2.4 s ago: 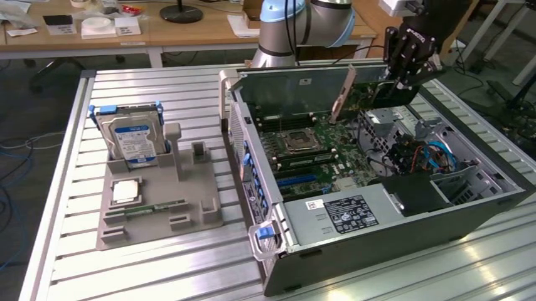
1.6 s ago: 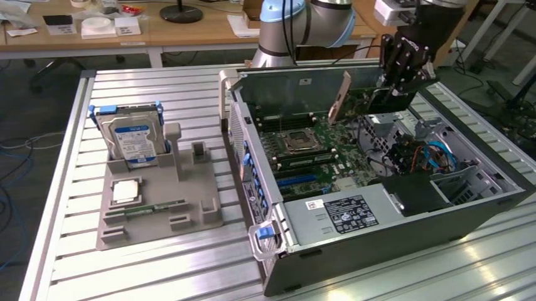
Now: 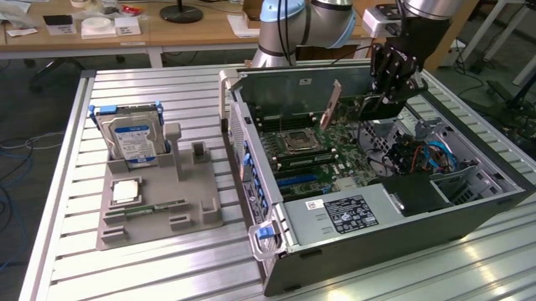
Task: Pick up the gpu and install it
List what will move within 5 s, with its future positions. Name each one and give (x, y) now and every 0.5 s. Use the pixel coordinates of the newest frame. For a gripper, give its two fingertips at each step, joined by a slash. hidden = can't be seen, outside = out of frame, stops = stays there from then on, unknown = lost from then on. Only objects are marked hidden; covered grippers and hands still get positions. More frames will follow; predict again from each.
graphics card with metal bracket: (361, 109) (361, 109) (361, 109) (362, 110) (361, 111) (360, 111) (358, 111) (356, 111) (355, 112) (352, 113) (351, 115)
gripper: (374, 102)/(378, 108) (374, 102)/(378, 108) (374, 102)/(378, 108) (374, 102)/(378, 108) (375, 104)/(379, 110) (374, 104)/(378, 110) (372, 104)/(376, 111) (370, 105)/(374, 111) (369, 105)/(373, 111) (366, 106)/(370, 113) (364, 109)/(368, 115)

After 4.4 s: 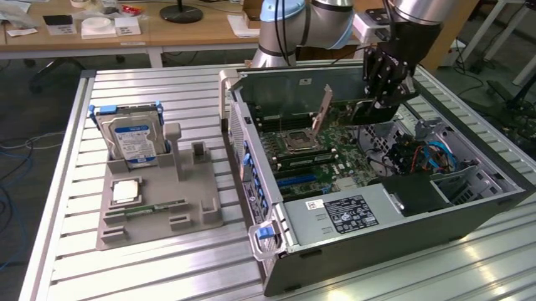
graphics card with metal bracket: (353, 113) (351, 114) (350, 115) (350, 116) (350, 117) (349, 118) (350, 120) (350, 122) (348, 124) (346, 125) (344, 127)
gripper: (367, 106)/(371, 112) (364, 109)/(368, 115) (364, 109)/(368, 115) (364, 110)/(368, 116) (364, 110)/(368, 116) (363, 111)/(367, 117) (363, 112)/(367, 119) (365, 115)/(369, 121) (362, 116)/(366, 122) (360, 117)/(364, 124) (358, 120)/(362, 126)

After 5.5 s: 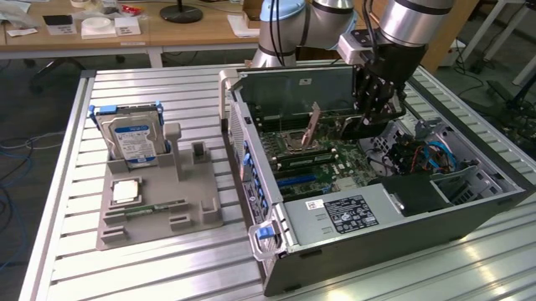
graphics card with metal bracket: (342, 129) (342, 129) (339, 130) (336, 131) (334, 131) (334, 132) (333, 133) (333, 134) (332, 135) (331, 137) (330, 139)
gripper: (356, 122)/(360, 128) (356, 122)/(360, 128) (354, 123)/(358, 129) (350, 124)/(354, 130) (349, 124)/(352, 131) (349, 125)/(352, 131) (349, 126)/(352, 132) (348, 127)/(352, 133) (347, 128)/(351, 134) stops

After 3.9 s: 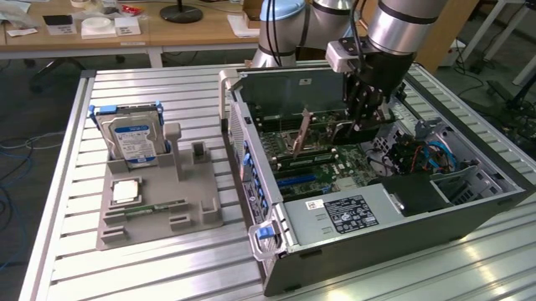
graphics card with metal bracket: (332, 135) (331, 137) (330, 139) (329, 141) (327, 143) (324, 145) (320, 148) (316, 150) (313, 152) (310, 154) (309, 155)
gripper: (348, 127)/(352, 134) (346, 129)/(349, 136) (346, 131)/(349, 137) (345, 133)/(349, 140) (342, 135)/(346, 142) (337, 137)/(341, 144) (333, 139)/(337, 146) (330, 142)/(334, 149) (326, 143)/(330, 150) (323, 146)/(327, 153) (322, 147)/(326, 154)

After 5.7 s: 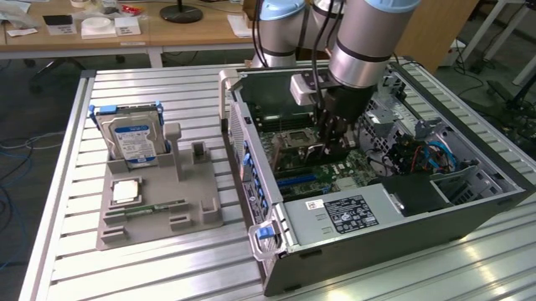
graphics card with metal bracket: (307, 157) (305, 159) (304, 160) (303, 161) (302, 162) (301, 163) (300, 164) stops
gripper: (320, 149)/(323, 156) (318, 151)/(321, 158) (317, 152)/(320, 159) (316, 153)/(320, 160) (315, 154)/(318, 161) (314, 155)/(317, 162) (313, 156)/(316, 163) stops

